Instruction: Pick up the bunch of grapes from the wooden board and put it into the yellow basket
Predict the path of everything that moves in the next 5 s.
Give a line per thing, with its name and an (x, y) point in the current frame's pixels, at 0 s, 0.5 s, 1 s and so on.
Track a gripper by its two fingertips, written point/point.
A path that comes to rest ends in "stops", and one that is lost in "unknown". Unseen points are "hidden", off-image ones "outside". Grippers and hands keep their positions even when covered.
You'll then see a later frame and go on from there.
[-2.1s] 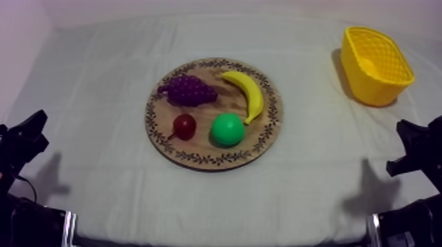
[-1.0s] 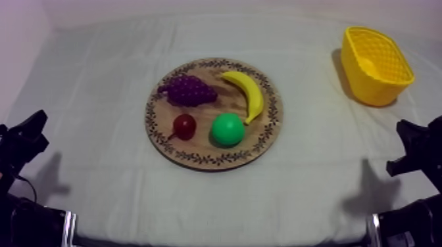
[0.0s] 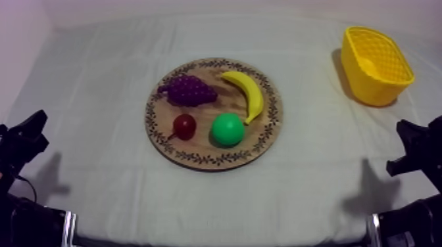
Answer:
robot's right gripper: (404, 130)/(404, 130) (404, 130)/(404, 130) (409, 121)/(410, 120) (416, 58)/(417, 58) outside outside outside (213, 22)/(213, 22) (204, 42)/(208, 34) (200, 57)/(213, 25) (198, 70)/(210, 38)

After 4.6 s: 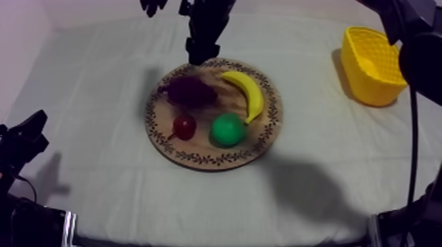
purple bunch of grapes: (189, 91) (189, 91) (189, 91) (191, 90) (208, 58) (247, 21) (302, 3) (357, 2) (379, 11) (378, 30) (377, 49)
robot's right gripper: (200, 58)/(213, 25) (197, 74)/(209, 42) (198, 97)/(205, 68) (192, 102)/(198, 80) (212, 70)/(219, 49) (249, 27)/(262, 8) (295, 4)/outside outside (375, 12)/(399, 14) (371, 41)/(393, 40) (370, 57)/(391, 55)

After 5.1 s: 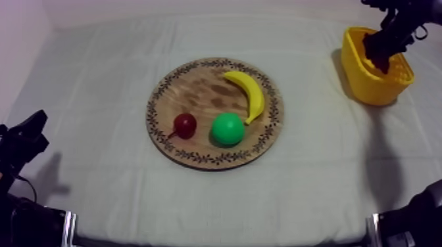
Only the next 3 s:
purple bunch of grapes: (377, 53) (375, 63) (374, 69) stops
robot's right gripper: (368, 57)/(392, 55) (373, 45)/(403, 42) (403, 34)/(432, 34) (410, 62)/(437, 60) (410, 99)/(428, 95) (409, 116)/(411, 115) (406, 127)/(407, 127)

